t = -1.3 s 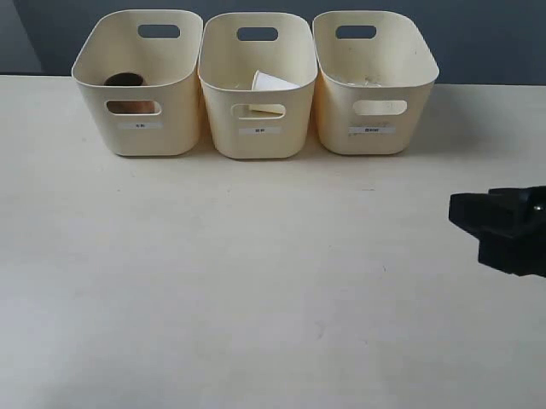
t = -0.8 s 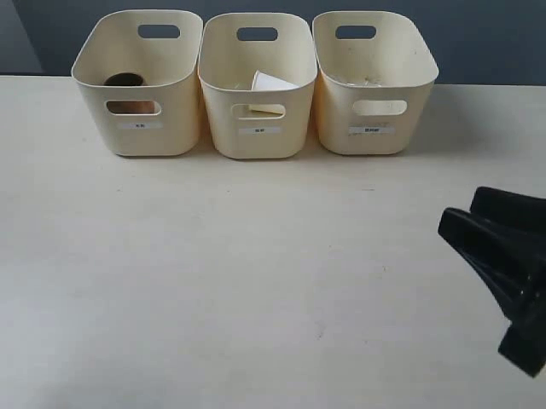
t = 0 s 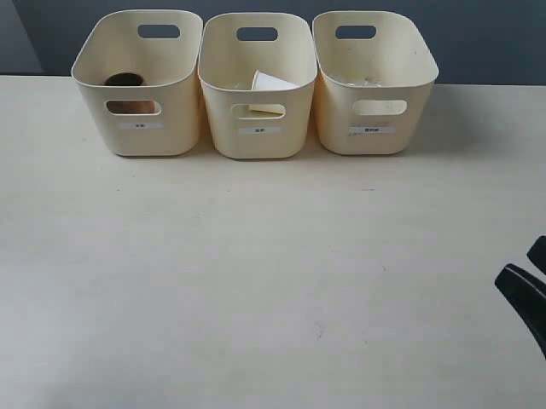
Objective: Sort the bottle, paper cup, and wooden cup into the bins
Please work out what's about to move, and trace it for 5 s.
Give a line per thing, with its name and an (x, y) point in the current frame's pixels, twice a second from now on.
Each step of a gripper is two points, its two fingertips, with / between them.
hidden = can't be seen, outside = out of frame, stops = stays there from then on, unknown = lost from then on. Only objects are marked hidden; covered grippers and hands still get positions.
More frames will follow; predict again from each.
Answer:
robot's right gripper: (507, 278)/(542, 247) (524, 273)/outside outside outside outside outside outside outside stops

